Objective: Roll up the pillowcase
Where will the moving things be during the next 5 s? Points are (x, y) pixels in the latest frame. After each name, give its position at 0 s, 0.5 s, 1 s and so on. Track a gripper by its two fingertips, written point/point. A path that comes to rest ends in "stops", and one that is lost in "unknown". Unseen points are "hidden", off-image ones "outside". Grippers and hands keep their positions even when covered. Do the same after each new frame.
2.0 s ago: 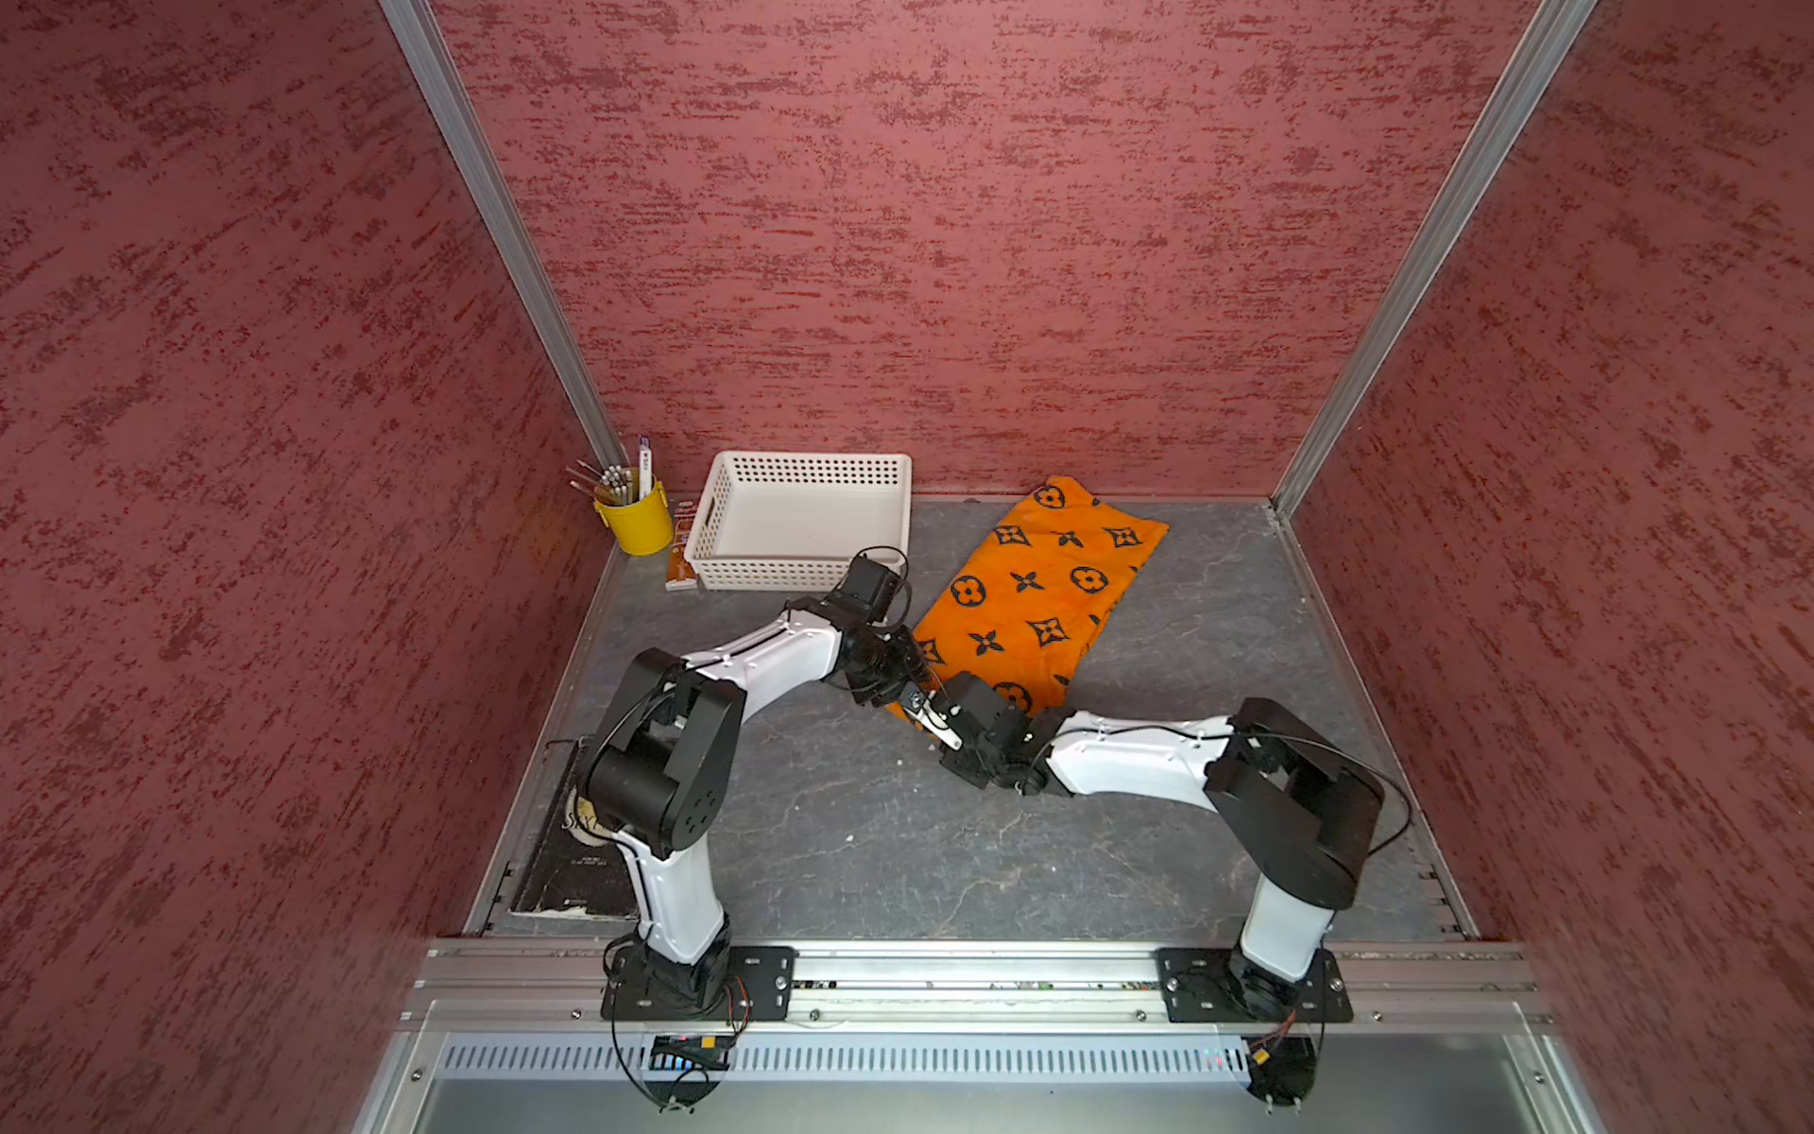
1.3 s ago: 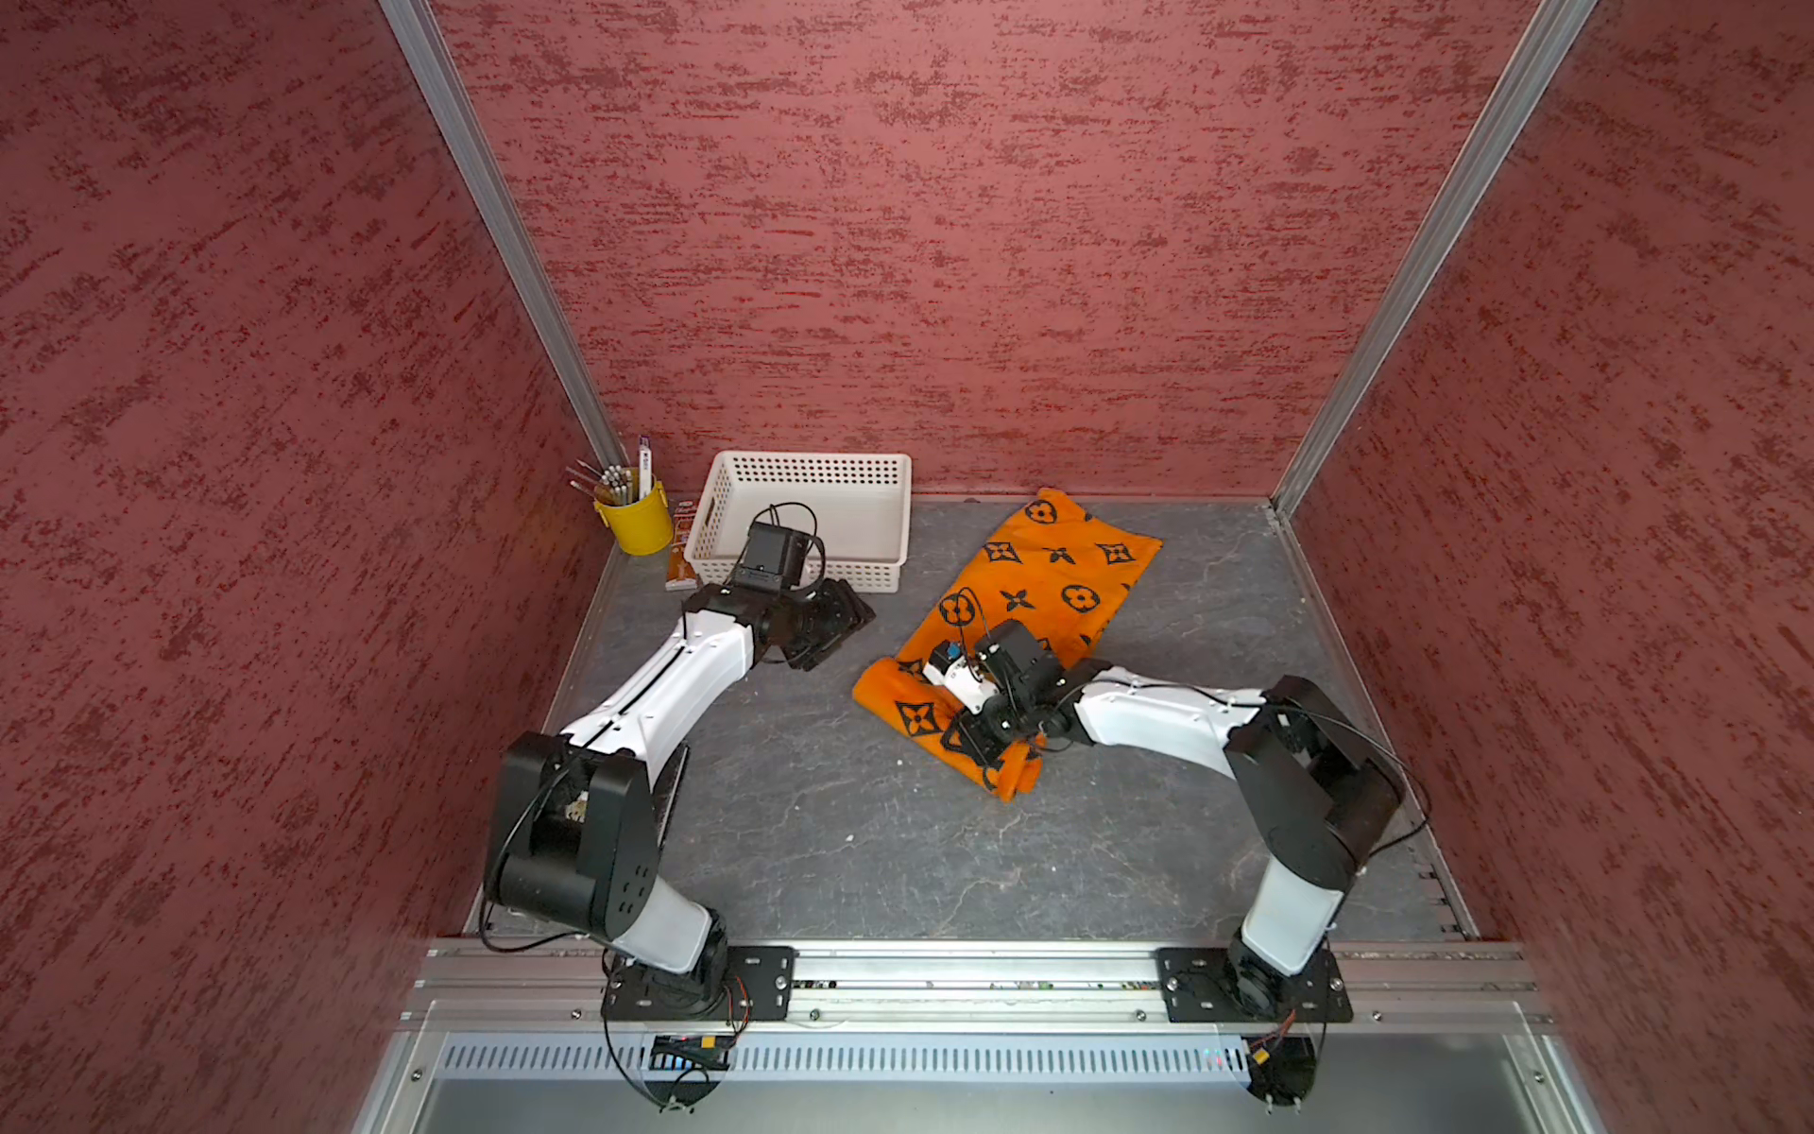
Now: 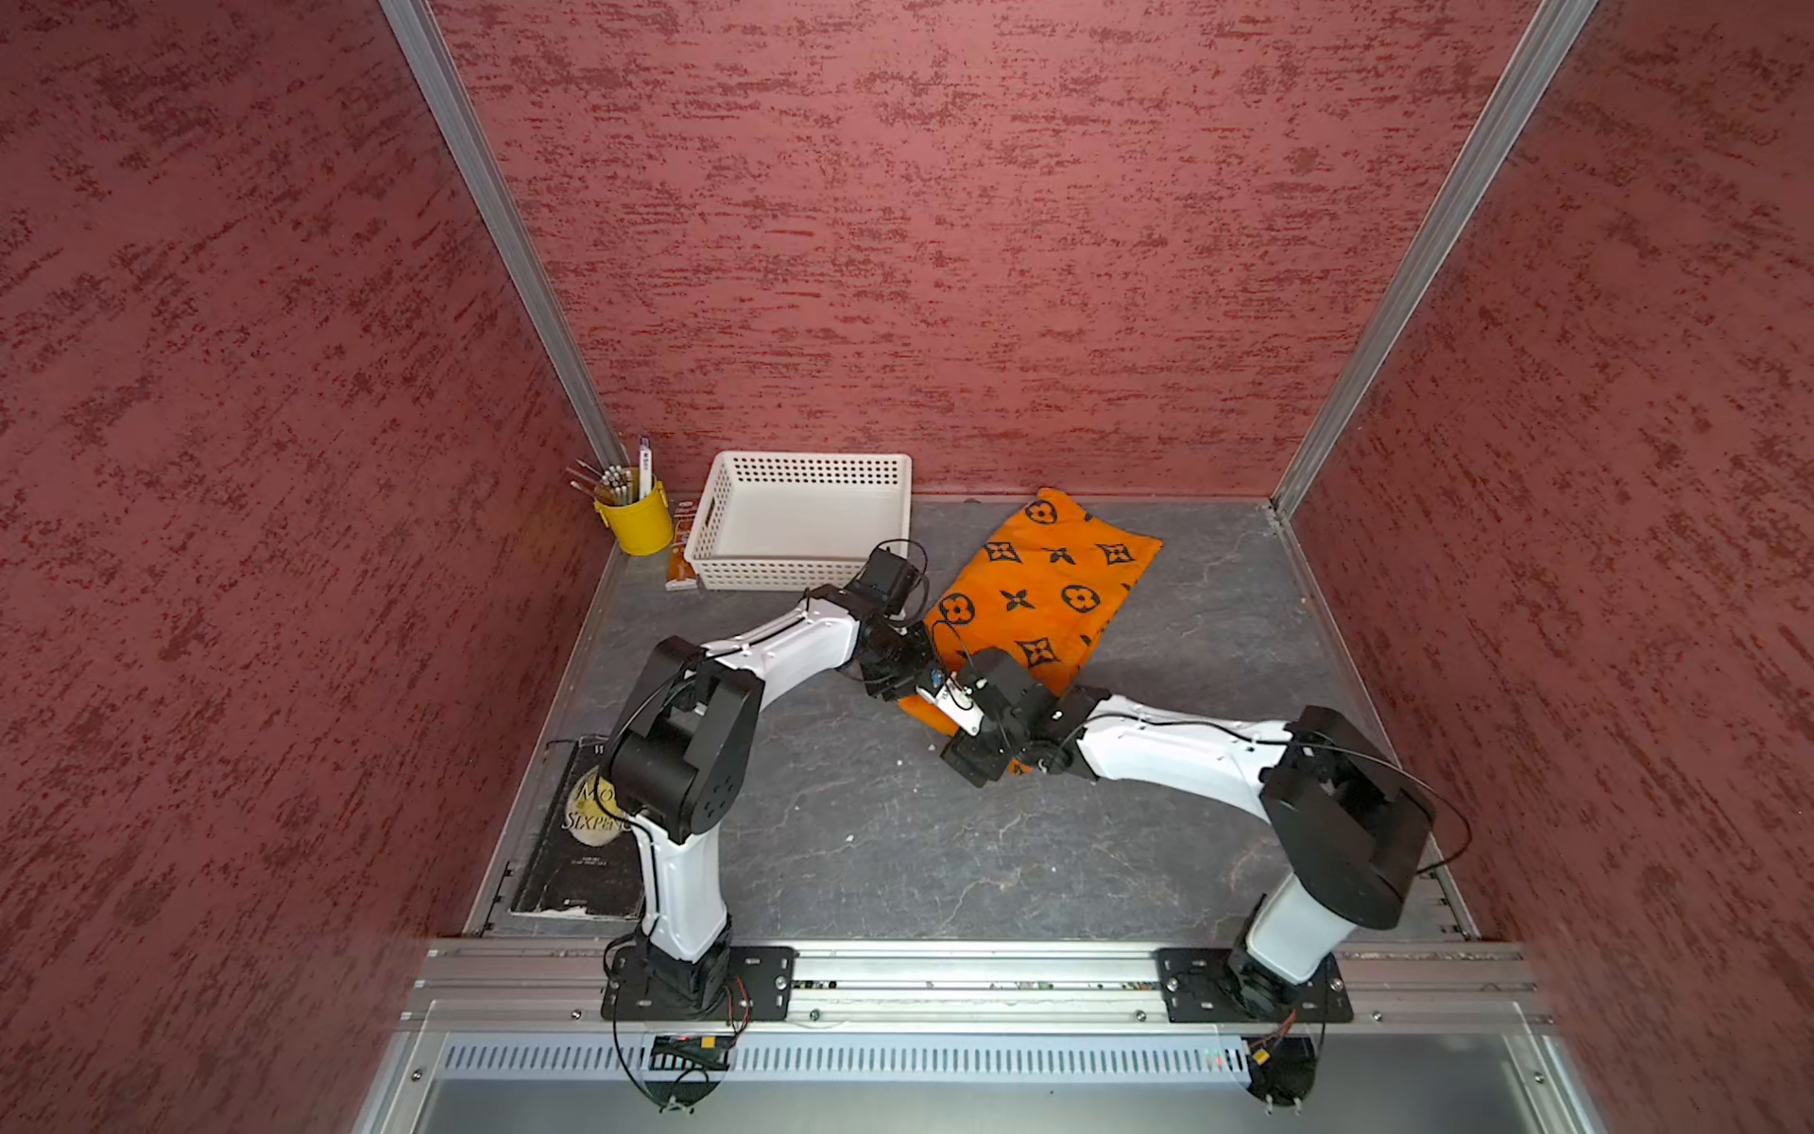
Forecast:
orange patterned pillowcase: (1026, 615) (1021, 619) (1007, 644) (1006, 653) (1012, 649) (1016, 645) (1020, 641) (1020, 639) (1026, 632) stops
robot's left gripper: (918, 688)/(944, 675) (907, 685)/(934, 668) (828, 631)/(855, 608) (883, 690)/(914, 675) (901, 698)/(930, 685) (900, 699)/(929, 685) (897, 697)/(926, 682) (840, 638)/(868, 616) (918, 670)/(949, 656) stops
robot's right gripper: (949, 752)/(981, 705) (966, 729)/(969, 722) (932, 766)/(936, 759) (954, 735)/(964, 732) (963, 713)/(999, 706) (931, 756)/(970, 697) (947, 742)/(959, 718) (957, 727)/(962, 721) (979, 691)/(1002, 694) (980, 668)/(1028, 648) (952, 738)/(987, 680)

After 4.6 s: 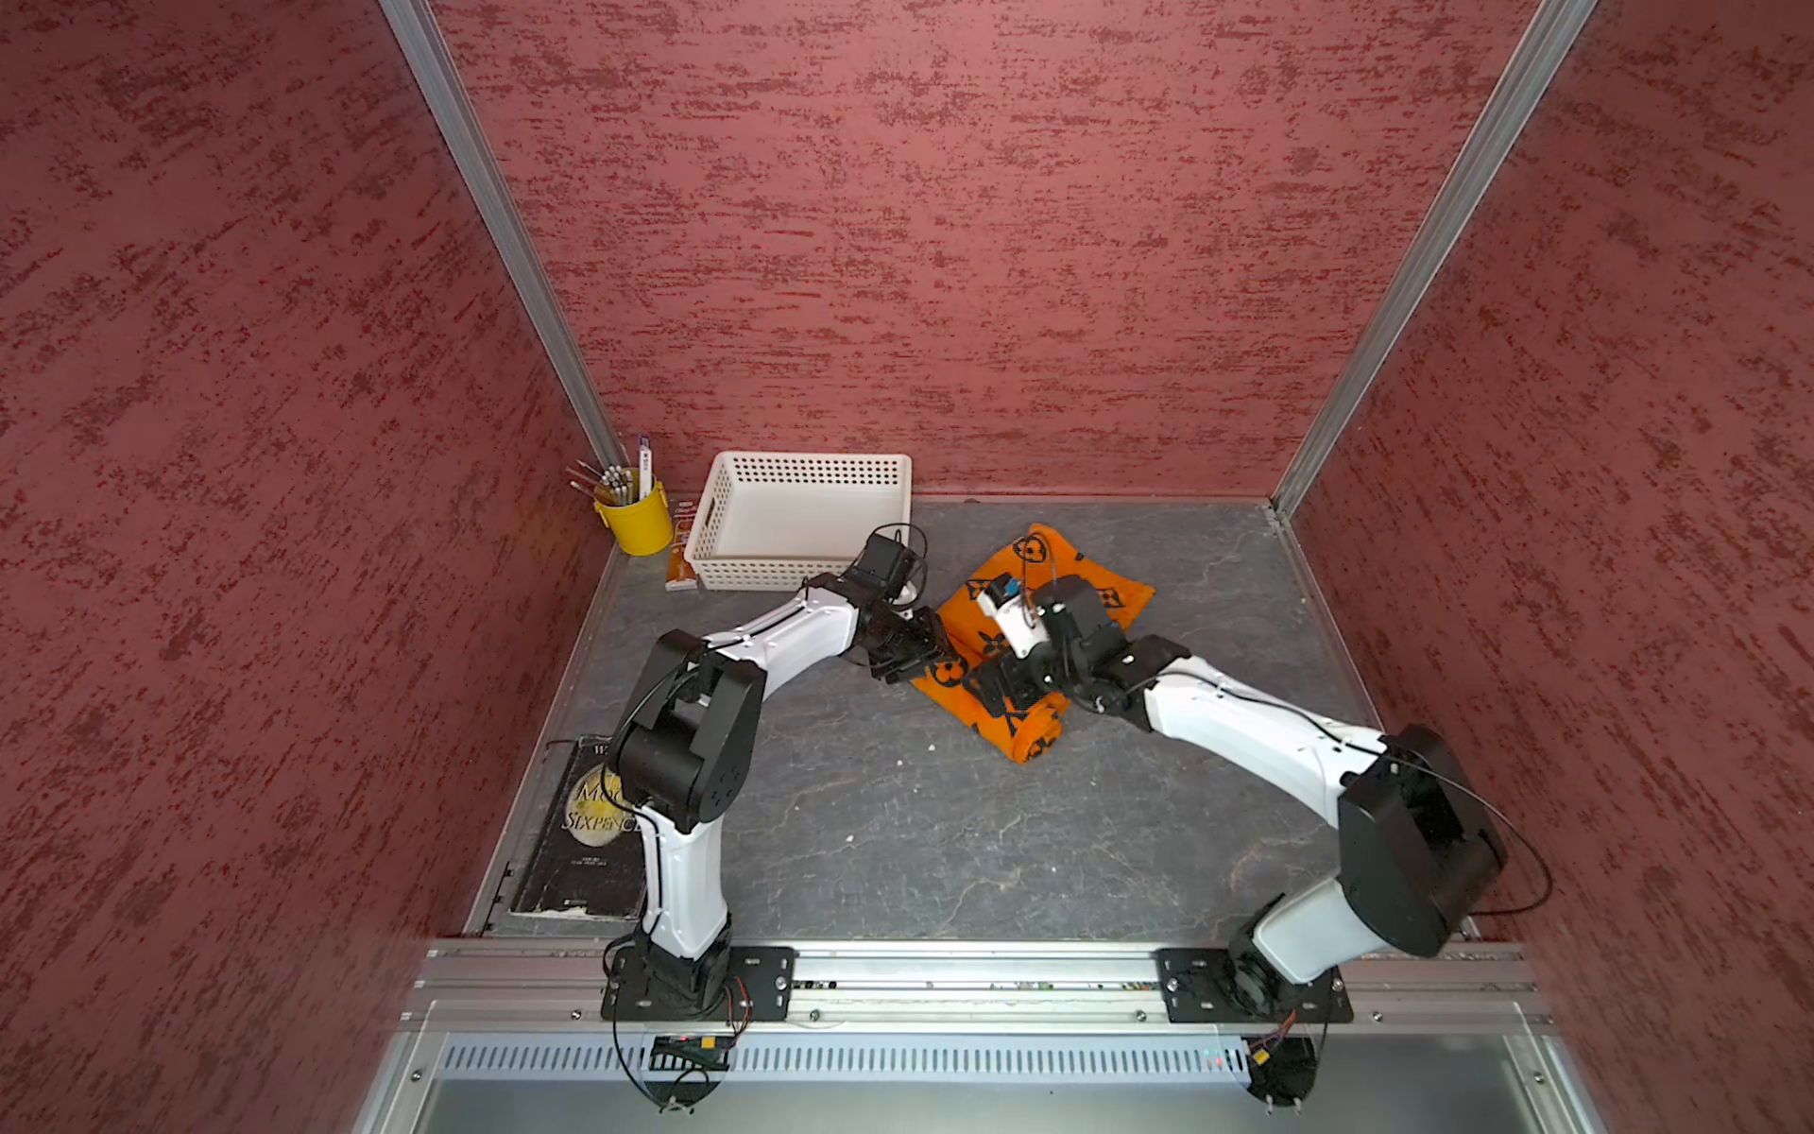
orange patterned pillowcase: (1029, 632) (1033, 626) (1032, 625) (1030, 627) (1043, 621) (1043, 620) (1041, 619) (1031, 625) (972, 678) stops
robot's left gripper: (927, 671)/(956, 657) (925, 671)/(954, 657) (911, 666)/(942, 648) (889, 634)/(920, 614) (944, 645)/(976, 629) (949, 648)/(980, 633) (941, 648)/(973, 632) (918, 651)/(949, 632) (812, 643)/(841, 617) (843, 682)/(877, 662) (874, 710)/(906, 693)
robot's right gripper: (963, 684)/(1014, 649) (956, 732)/(988, 677) (974, 708)/(979, 700) (985, 688)/(995, 681) (1001, 659)/(1022, 660) (997, 657)/(1046, 635) (983, 692)/(1022, 642) (987, 686)/(998, 672) (929, 750)/(940, 739) (931, 727)/(943, 724) (939, 713)/(965, 720)

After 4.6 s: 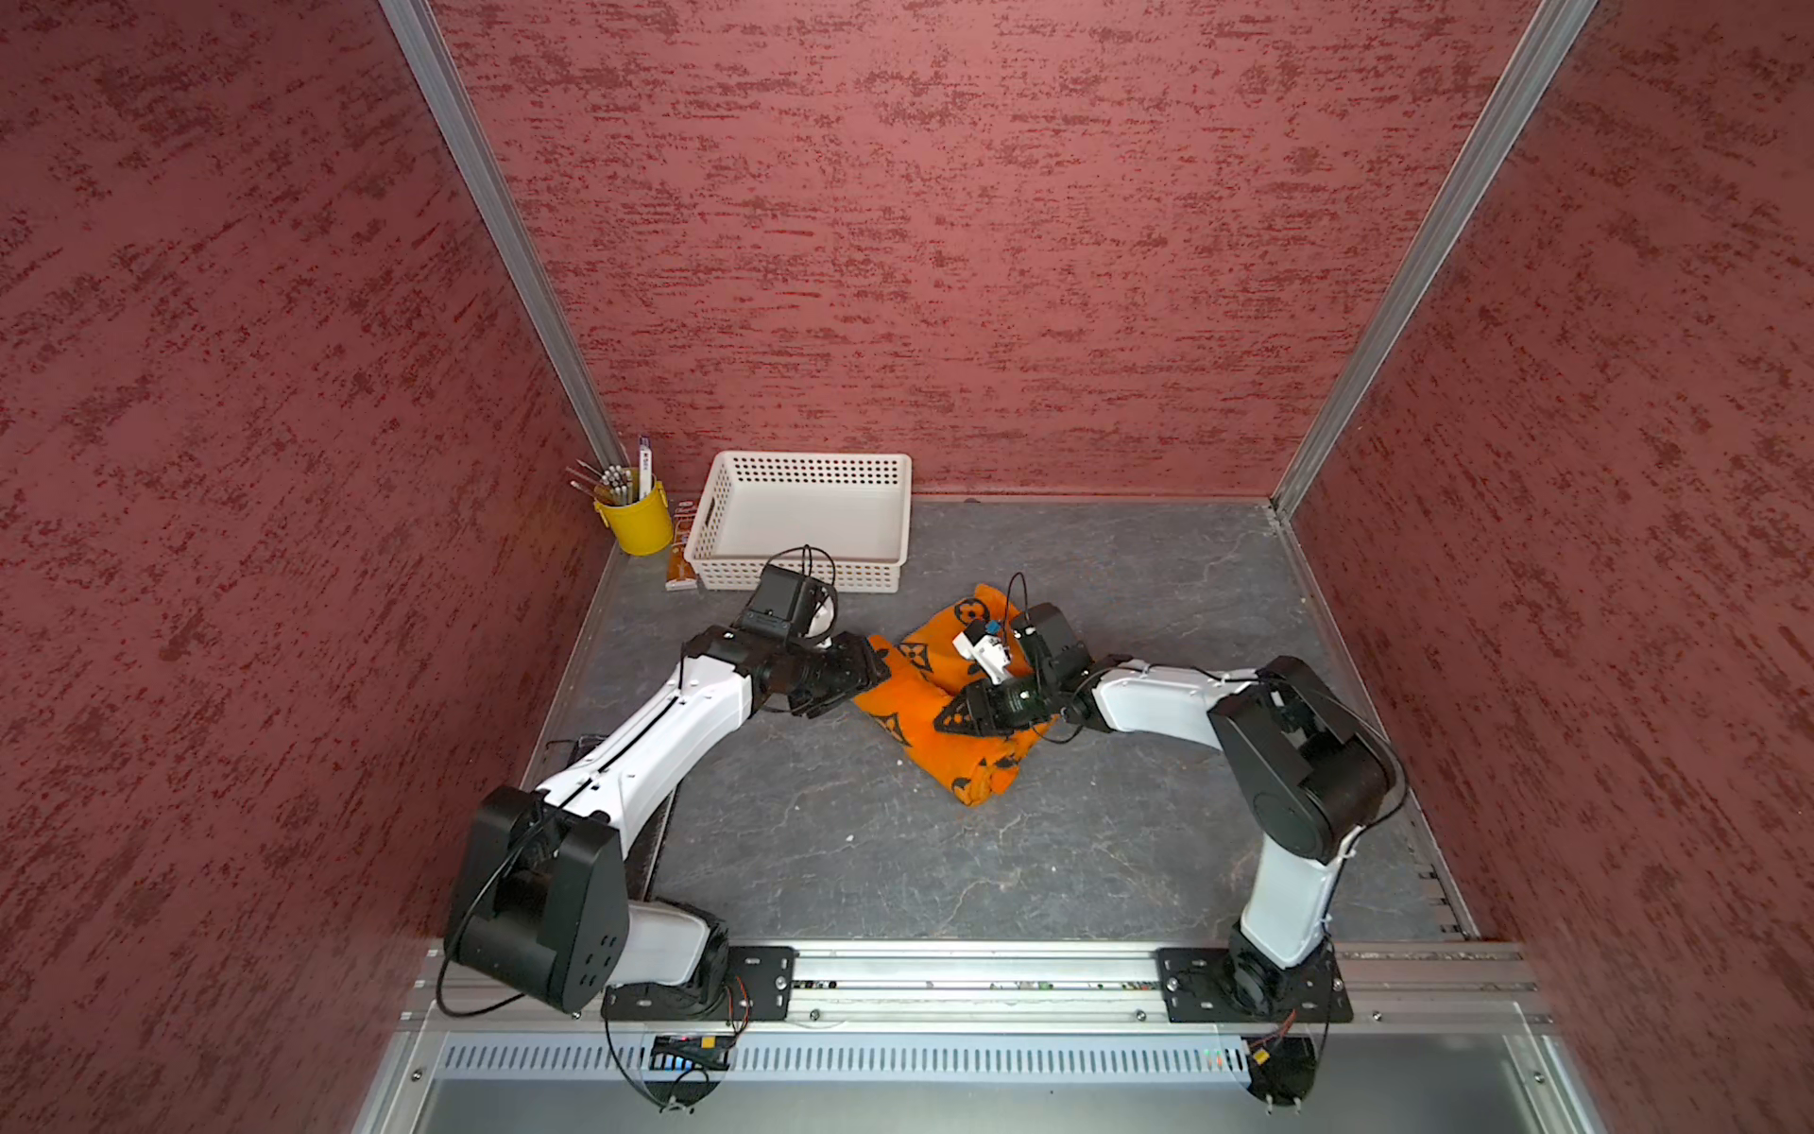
orange patterned pillowcase: (972, 686) (978, 683) (986, 678) (986, 678) (988, 677) (1005, 674) (1011, 669) (1013, 666) (1010, 666) (980, 691) (958, 707)
robot's left gripper: (853, 692)/(888, 674) (878, 707)/(910, 690) (884, 700)/(916, 683) (883, 699)/(915, 681) (836, 652)/(867, 625) (909, 660)/(942, 642) (935, 667)/(966, 651) (935, 667)/(966, 650) (918, 660)/(951, 641) (854, 639)/(886, 614) (873, 688)/(910, 671)
robot's right gripper: (936, 724)/(948, 724) (941, 707)/(979, 710) (915, 752)/(962, 695) (935, 743)/(950, 716) (962, 723)/(973, 712) (986, 692)/(1001, 692) (990, 677)/(1037, 665) (968, 730)/(1009, 675) (986, 711)/(993, 702) (943, 744)/(950, 735) (955, 717)/(967, 716)

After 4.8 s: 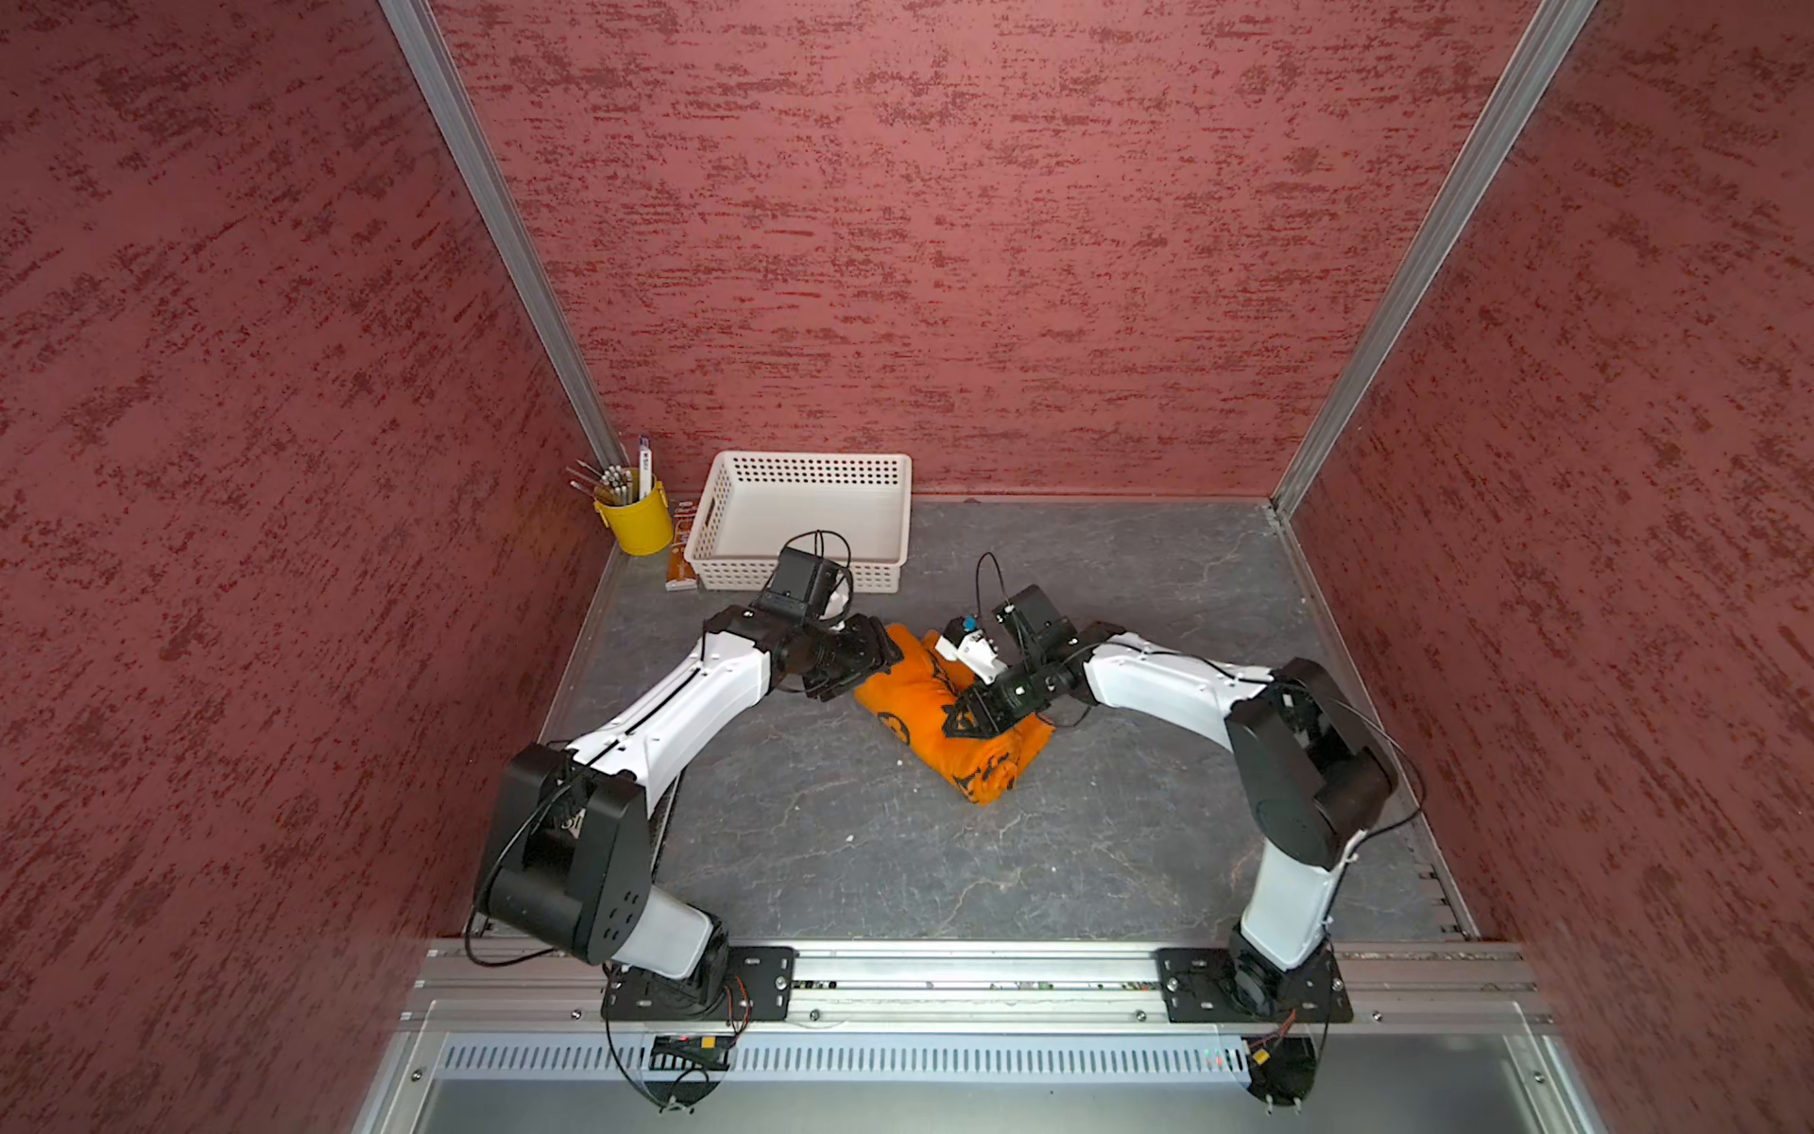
orange patterned pillowcase: (958, 709) (958, 705) (958, 702) (957, 698) (956, 695) (955, 692) (970, 679) (985, 667) (997, 660) stops
robot's left gripper: (865, 676)/(901, 656) (894, 701)/(930, 685) (907, 694)/(942, 678) (897, 696)/(933, 678) (895, 689)/(929, 669) (881, 660)/(920, 633) (907, 714)/(946, 672) (959, 697)/(988, 655) (990, 680)/(1017, 643) (999, 677)/(1027, 647) (1007, 672)/(1013, 666)
robot's right gripper: (946, 730)/(955, 725) (964, 706)/(988, 708) (945, 732)/(991, 681) (939, 728)/(973, 682) (959, 750)/(1000, 693) (979, 732)/(994, 716) (1004, 699)/(1017, 695) stops

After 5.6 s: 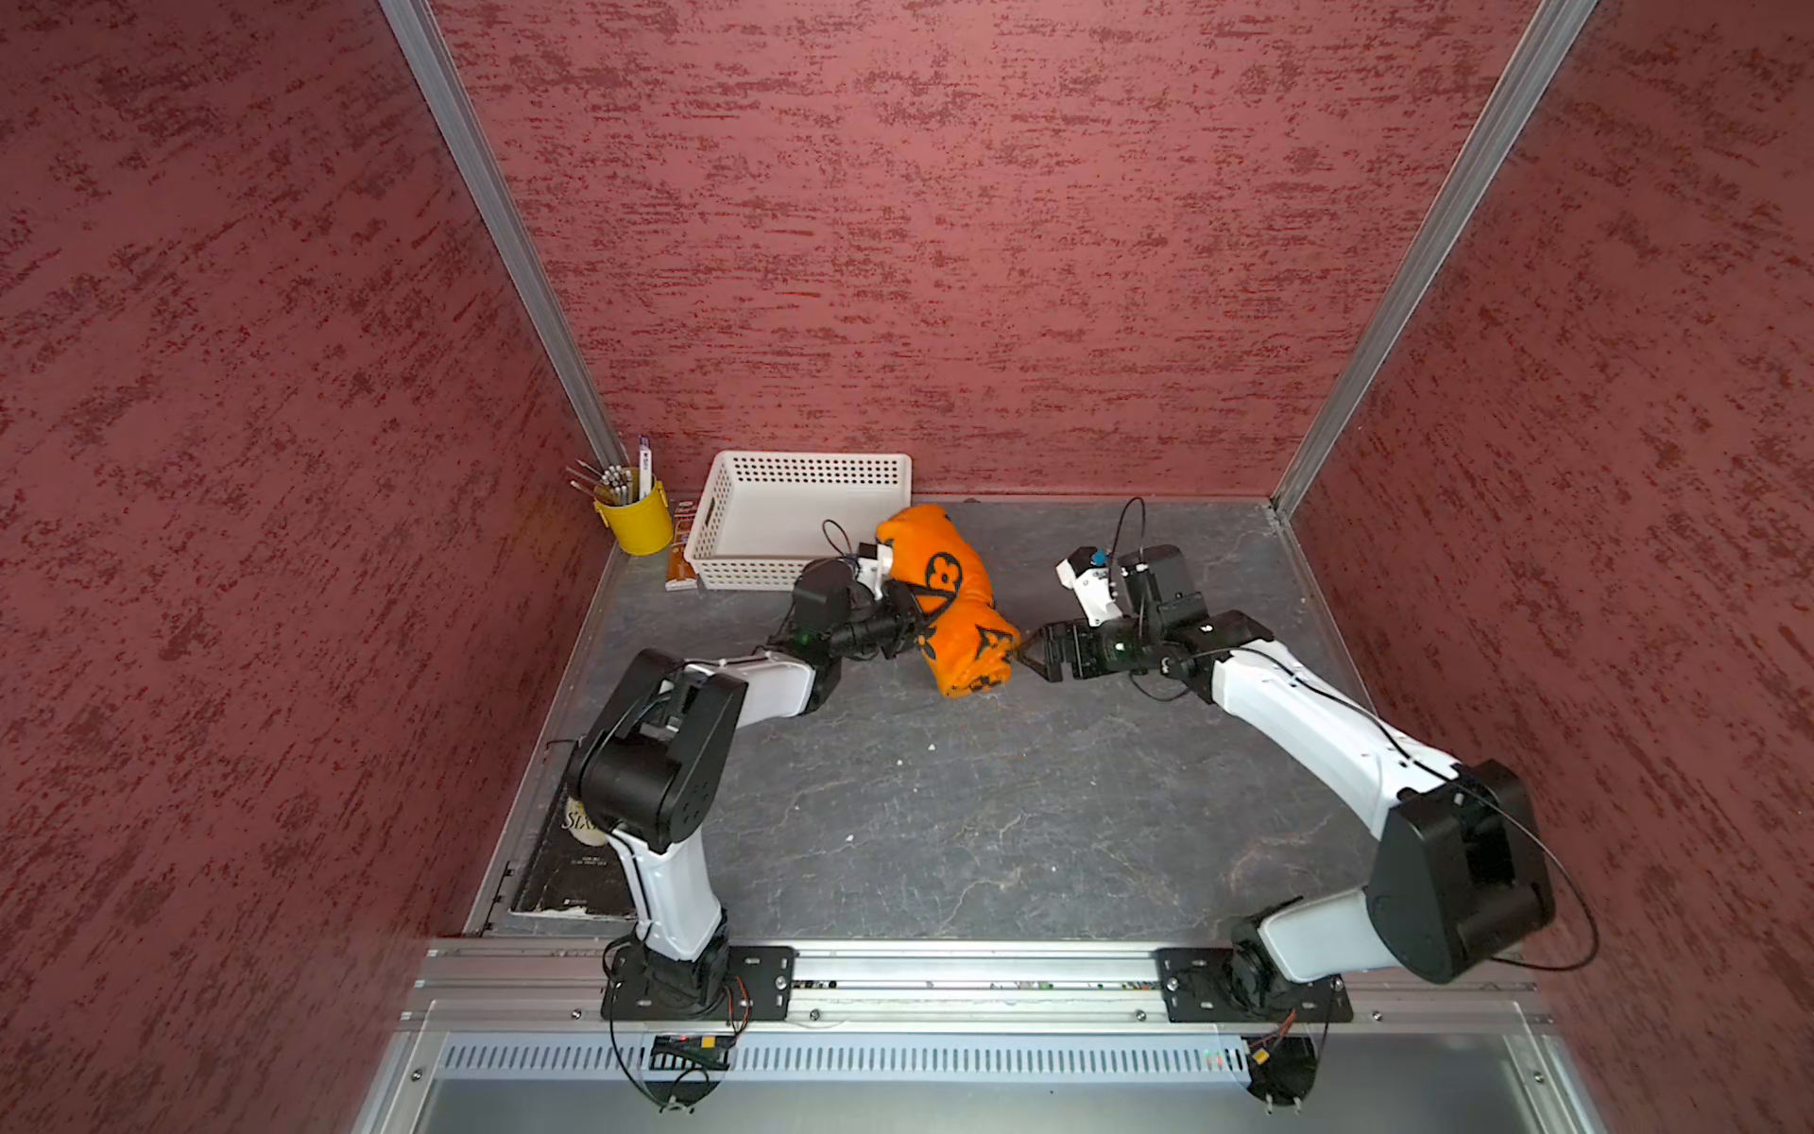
orange patterned pillowcase: (949, 595) (833, 468) (825, 454) (823, 488) (822, 507) stops
robot's left gripper: (951, 605)/(955, 598) (845, 474)/(847, 465) (834, 457)/(834, 449) (829, 497)/(831, 487) (825, 524)/(831, 497) (817, 549)/(829, 493) (801, 574)/(822, 514) (690, 669)/(749, 625) (639, 693)/(704, 659) (704, 643)/(770, 633) (701, 640)/(767, 631)
robot's right gripper: (1017, 654)/(1068, 645) (1024, 641)/(1077, 634) (1028, 646)/(1081, 642) (1029, 645)/(1083, 642) (1033, 632)/(1090, 628) (1033, 631)/(1089, 627) (1051, 643)/(1109, 636) (1111, 647)/(1182, 641) (1122, 635)/(1189, 626) (1152, 643)/(1218, 642) (1145, 638)/(1210, 635)

